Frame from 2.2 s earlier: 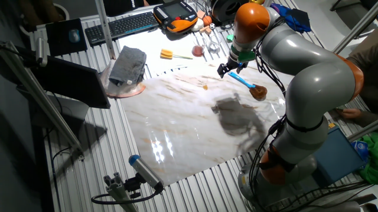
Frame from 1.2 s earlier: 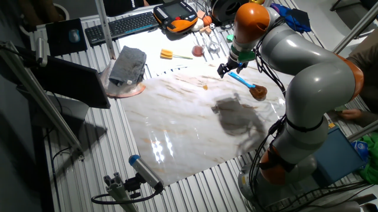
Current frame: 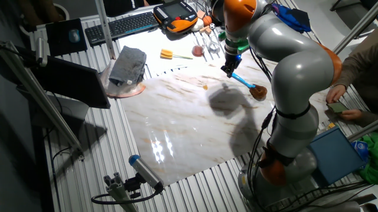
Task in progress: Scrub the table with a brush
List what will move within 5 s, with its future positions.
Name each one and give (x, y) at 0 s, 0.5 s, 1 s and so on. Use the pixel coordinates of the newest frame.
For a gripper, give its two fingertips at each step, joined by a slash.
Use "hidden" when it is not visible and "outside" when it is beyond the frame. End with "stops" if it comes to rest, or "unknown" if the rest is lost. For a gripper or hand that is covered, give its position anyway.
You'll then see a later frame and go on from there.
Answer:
gripper: (227, 77)/(229, 76) (228, 77)/(228, 77) (228, 77)/(228, 77) (228, 77)/(228, 77) (228, 77)/(228, 77) (227, 77)/(230, 75) (232, 77)/(236, 74) (238, 76)/(241, 73) (234, 76)/(237, 74) (229, 80)/(231, 78) (224, 82)/(228, 79)

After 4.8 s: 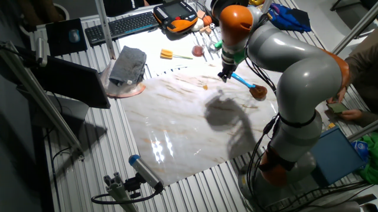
gripper: (224, 81)/(228, 78) (227, 82)/(231, 79) (228, 82)/(232, 79) (229, 81)/(231, 79) (228, 81)/(232, 79) (230, 78)/(234, 75) (234, 76)/(240, 71) (239, 78)/(244, 73) stops

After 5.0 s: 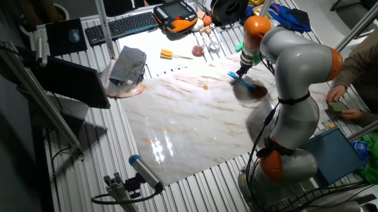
blue-handled scrub brush: (251, 88) (251, 88) (251, 88) (251, 87) (250, 88) (246, 91) (243, 93) stops
gripper: (238, 79)/(243, 74) (236, 80)/(241, 75) (238, 80)/(241, 77) (239, 80)/(241, 78) (240, 79)/(242, 78) (237, 80)/(239, 80) stops

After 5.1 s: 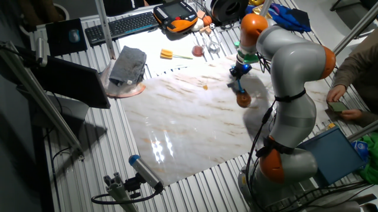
blue-handled scrub brush: (242, 92) (239, 92) (236, 90) (233, 90) (230, 89) (227, 88) (226, 90) (224, 92) (225, 94) (224, 93) (220, 89)
gripper: (234, 79)/(237, 79) (233, 78)/(235, 78) (234, 75)/(237, 75) (234, 75)/(236, 76) (233, 75)/(236, 76) (233, 75)/(235, 76) (232, 76)/(235, 77) (230, 80)/(232, 81) (230, 80)/(232, 81) (230, 80)/(232, 81) (226, 77)/(228, 78)

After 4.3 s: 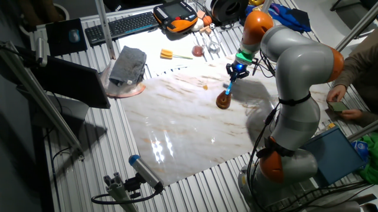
blue-handled scrub brush: (226, 94) (222, 91) (217, 87) (213, 83) (211, 81) (214, 83) (211, 86) (209, 83) (214, 82) (209, 84) (212, 82)
gripper: (230, 80)/(232, 81) (229, 80)/(232, 80) (223, 74)/(225, 75) (219, 71)/(221, 73) (219, 69)/(221, 70) (222, 70)/(224, 72) (218, 74)/(220, 75) (218, 70)/(220, 71) (221, 71)/(224, 73) (217, 73)/(219, 74) (219, 69)/(221, 71)

